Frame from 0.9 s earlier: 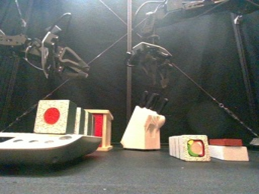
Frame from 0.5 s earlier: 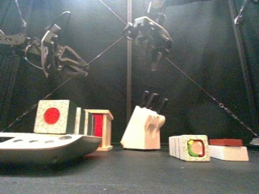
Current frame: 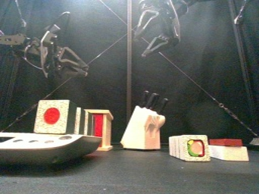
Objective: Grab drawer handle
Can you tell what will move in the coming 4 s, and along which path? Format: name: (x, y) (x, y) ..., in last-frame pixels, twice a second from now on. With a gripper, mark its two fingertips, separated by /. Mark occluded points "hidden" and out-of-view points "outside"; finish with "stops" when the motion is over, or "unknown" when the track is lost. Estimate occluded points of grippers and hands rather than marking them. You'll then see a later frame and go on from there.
left gripper: (88, 68)/(87, 75) (86, 73)/(82, 83) (84, 79)/(78, 91) (84, 86)/(75, 100) (86, 99)/(73, 111) (86, 106)/(70, 118) (86, 111)/(71, 121) (87, 114)/(73, 124) (87, 118)/(75, 127)
right gripper: (143, 56)/(135, 39) (133, 63)/(127, 50) (124, 71)/(119, 61) (114, 79)/(111, 75) (107, 94)/(105, 93) (102, 106)/(100, 104) (101, 108)/(99, 107) stops

